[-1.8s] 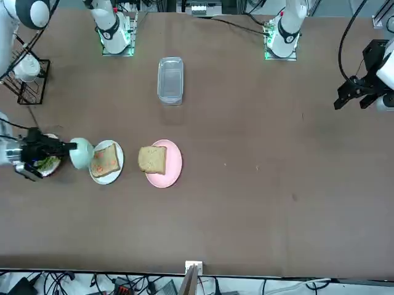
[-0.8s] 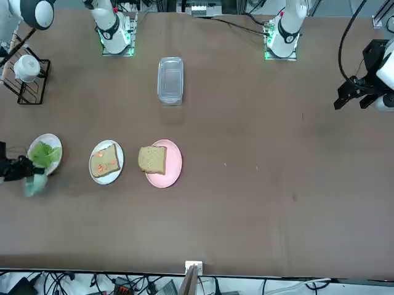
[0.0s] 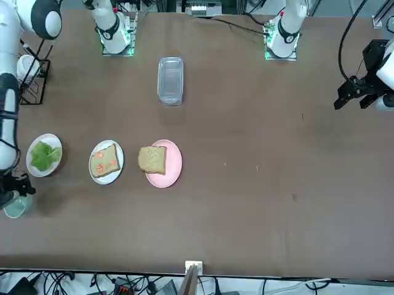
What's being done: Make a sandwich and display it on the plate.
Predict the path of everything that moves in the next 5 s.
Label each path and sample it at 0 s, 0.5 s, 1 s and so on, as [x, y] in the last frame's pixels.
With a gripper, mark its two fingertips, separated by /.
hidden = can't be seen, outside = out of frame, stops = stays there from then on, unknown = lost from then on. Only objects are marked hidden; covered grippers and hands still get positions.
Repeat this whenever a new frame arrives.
mint green bowl: [18, 203] [20, 207] [22, 211] [26, 209] stops
left gripper: [35, 191]/[33, 193] [38, 195]/[35, 198] [40, 200]/[38, 203] [44, 199]/[40, 203] [43, 197]/[34, 201] [34, 194]/[22, 198] [49, 179]/[28, 187] [82, 167]/[62, 172] [102, 162]/[84, 166] [121, 157]/[106, 161] [107, 153]/[91, 157]

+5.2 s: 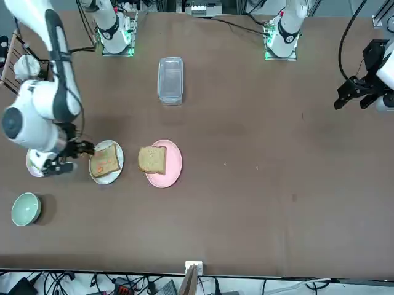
green lettuce leaf: [45, 156] [45, 156] [45, 156] [45, 156] [45, 156] [45, 156] [45, 156] [45, 157] [46, 157] [40, 161] [35, 165]
left gripper: [95, 151]/[78, 155] [65, 145]/[48, 151] [57, 144]/[41, 150] [49, 143]/[35, 150] [49, 143]/[37, 151] [50, 144]/[39, 151] [51, 144]/[41, 151] [50, 146]/[45, 149] [44, 150]/[42, 152] [38, 154]/[36, 156] [32, 158]/[31, 160]

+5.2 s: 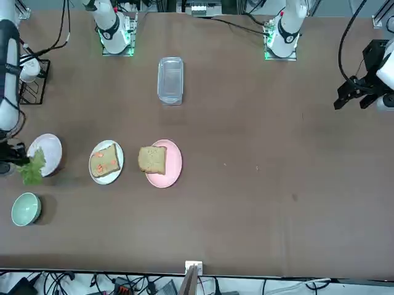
green lettuce leaf: [32, 167] [62, 166] [87, 165] [95, 166] [99, 166] [102, 165] stops
left gripper: [30, 160]/[28, 162] [60, 157]/[58, 160] [86, 156]/[84, 158] [95, 156]/[94, 158] [101, 156]/[99, 159] [104, 157]/[102, 159] [105, 155]/[103, 158] [105, 154]/[102, 156] [106, 153]/[102, 156] [107, 152]/[97, 156] [103, 152]/[86, 156]

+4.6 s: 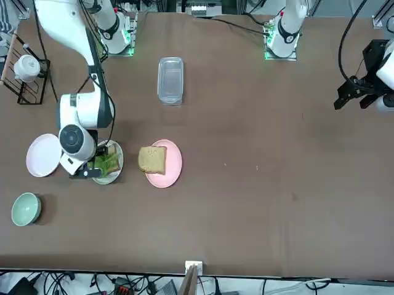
left gripper: [108, 152]/[95, 156] [101, 152]/[83, 155] [112, 154]/[98, 158] [124, 157]/[114, 160] [135, 160]/[130, 163] [139, 160]/[135, 163] [146, 160]/[142, 163] stops

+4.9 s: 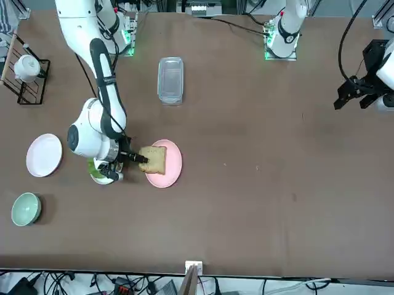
plain bread slice: [153, 160] [153, 160] [154, 160] [154, 162] [151, 162] [137, 156] [125, 153] [114, 153] [104, 153] [99, 153] [99, 153]
left gripper: [148, 160]/[145, 162] [148, 160]/[145, 162] [148, 159]/[146, 161] [146, 158]/[145, 160] [143, 157]/[142, 159] [127, 151]/[126, 152] [114, 148]/[113, 150] [103, 149]/[102, 151] [93, 150]/[92, 152] [88, 151]/[86, 153] [88, 151]/[87, 153]

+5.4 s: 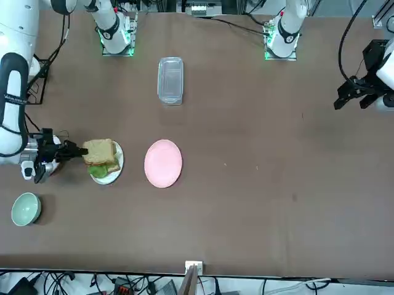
left gripper: [88, 151]/[87, 153] [89, 152]/[87, 154] [90, 152]/[88, 154] [89, 152]/[85, 159] [86, 154]/[79, 164] [80, 157]/[71, 168] [69, 159]/[56, 170] [55, 162]/[38, 173] [42, 153]/[19, 161] [38, 136]/[10, 140] [39, 124]/[11, 127]

